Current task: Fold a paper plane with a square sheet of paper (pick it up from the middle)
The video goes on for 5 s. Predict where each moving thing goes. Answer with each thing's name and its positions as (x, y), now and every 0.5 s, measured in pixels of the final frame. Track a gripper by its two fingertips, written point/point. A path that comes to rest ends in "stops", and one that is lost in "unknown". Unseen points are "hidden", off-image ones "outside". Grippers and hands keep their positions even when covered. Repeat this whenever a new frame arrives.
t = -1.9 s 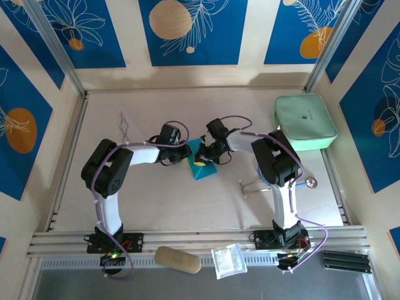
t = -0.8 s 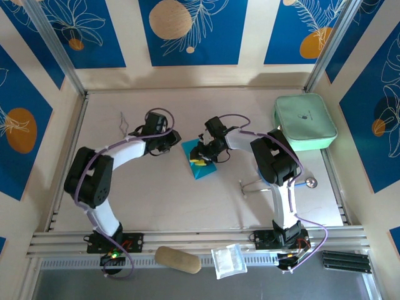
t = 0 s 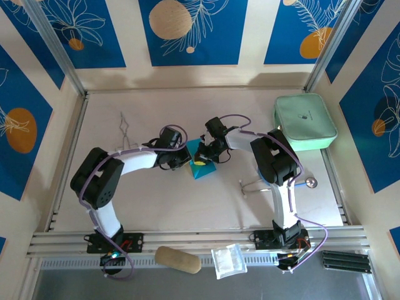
robot's left gripper: (190, 160)/(190, 159) (190, 163)/(190, 163) (191, 163)/(191, 163) (191, 162)/(191, 162) (197, 161)/(197, 160) (201, 169)/(202, 169) (200, 174)/(200, 174) (199, 175)/(199, 175) (193, 178)/(194, 178) (197, 172)/(197, 172) (196, 173)/(196, 173)

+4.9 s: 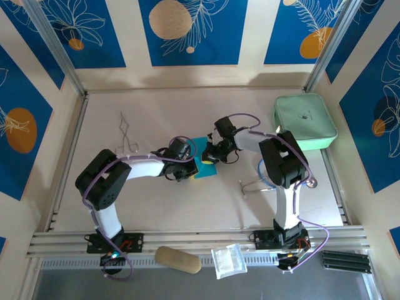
robot's left gripper: (196, 173)/(197, 173) (196, 173)/(196, 173) (196, 173)/(196, 173) (197, 172)/(197, 172) (197, 172)/(197, 172) (195, 175)/(195, 175) (198, 167)/(198, 167) (198, 171)/(198, 171) (197, 172)/(197, 172) (197, 172)/(197, 172) (196, 162)/(199, 161)
robot's right gripper: (203, 162)/(203, 162) (200, 167)/(200, 167) (201, 167)/(202, 167) (207, 159)/(207, 159) (212, 151)/(212, 152) (214, 145)/(215, 145) (203, 163)/(203, 163) (202, 164)/(202, 164) (204, 163)/(204, 163) (215, 155)/(215, 155) (214, 150)/(218, 153)

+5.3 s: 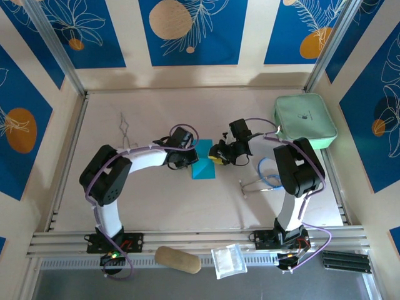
teal folded paper: (202, 159) (202, 158) (202, 157) (202, 155) (198, 149) (193, 143) (195, 139) hidden hidden (181, 153) (179, 154)
robot's left gripper: (194, 160)/(195, 160) (192, 162)/(193, 161) (193, 161)/(193, 161) (191, 160)/(193, 159) (180, 155)/(188, 145) (189, 154)/(195, 143) (191, 150)/(193, 146) (184, 149)/(184, 149) (166, 142)/(166, 142) (180, 156)/(185, 157) (167, 151)/(182, 146)
robot's right gripper: (210, 157)/(214, 160) (206, 159)/(211, 163) (204, 159)/(208, 162) (203, 159)/(204, 159) (201, 146)/(201, 146) (198, 141)/(198, 141) (199, 139)/(200, 140) (213, 133)/(220, 139) (226, 129)/(236, 134) (235, 125)/(245, 132) (220, 134)/(229, 139)

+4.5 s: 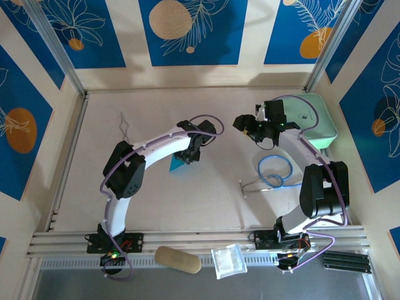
teal folded paper: (181, 153) (179, 154) (178, 154) (184, 155) (194, 157) stops
robot's left gripper: (180, 156)/(185, 157) (167, 151)/(182, 146) (138, 162)/(155, 149) (141, 161)/(158, 148) (153, 162)/(169, 149) (173, 171)/(184, 162) (180, 165)/(187, 160) (182, 163)/(188, 160) (182, 165)/(189, 161) stops
robot's right gripper: (235, 125)/(245, 132) (219, 134)/(228, 139) (178, 160)/(187, 160) (185, 169)/(193, 166) (194, 157)/(203, 156) (196, 159)/(204, 160) (200, 159)/(205, 160) stops

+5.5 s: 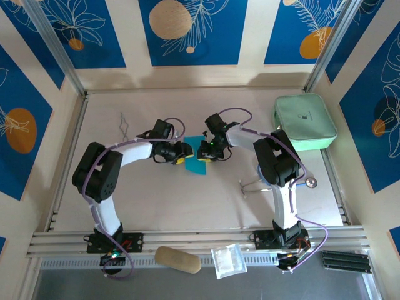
teal folded paper: (195, 154) (196, 154) (195, 150) (193, 148) (193, 148) (192, 150) (191, 152) (189, 155) (189, 161) (190, 163) (190, 164)
robot's left gripper: (186, 159)/(192, 155) (188, 158)/(190, 156) (188, 154)/(188, 154) (189, 153)/(189, 152) (189, 153)/(189, 153) (189, 154)/(189, 153) (190, 155)/(190, 154) (175, 157)/(181, 150) (185, 153)/(190, 150) (187, 158)/(189, 157) (188, 159)/(188, 158)
robot's right gripper: (201, 159)/(205, 160) (200, 157)/(206, 158) (202, 143)/(213, 141) (192, 162)/(205, 149) (192, 168)/(199, 157) (193, 167)/(198, 158) (193, 162)/(196, 158) (194, 169)/(194, 168) (191, 173)/(191, 173) (191, 172)/(191, 172) (193, 167)/(193, 167)

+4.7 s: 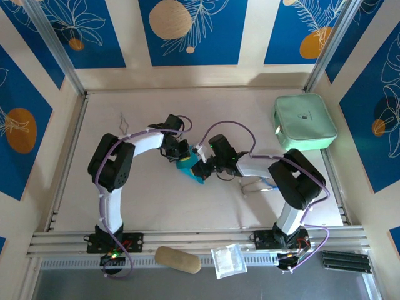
robot's left gripper: (187, 159)/(188, 158) (188, 159)/(188, 159) (188, 159)/(188, 159) (188, 158)/(188, 158) (188, 158)/(189, 158) (186, 154)/(188, 153) (179, 157)/(183, 154) (191, 165)/(192, 163) (190, 167)/(192, 166) stops

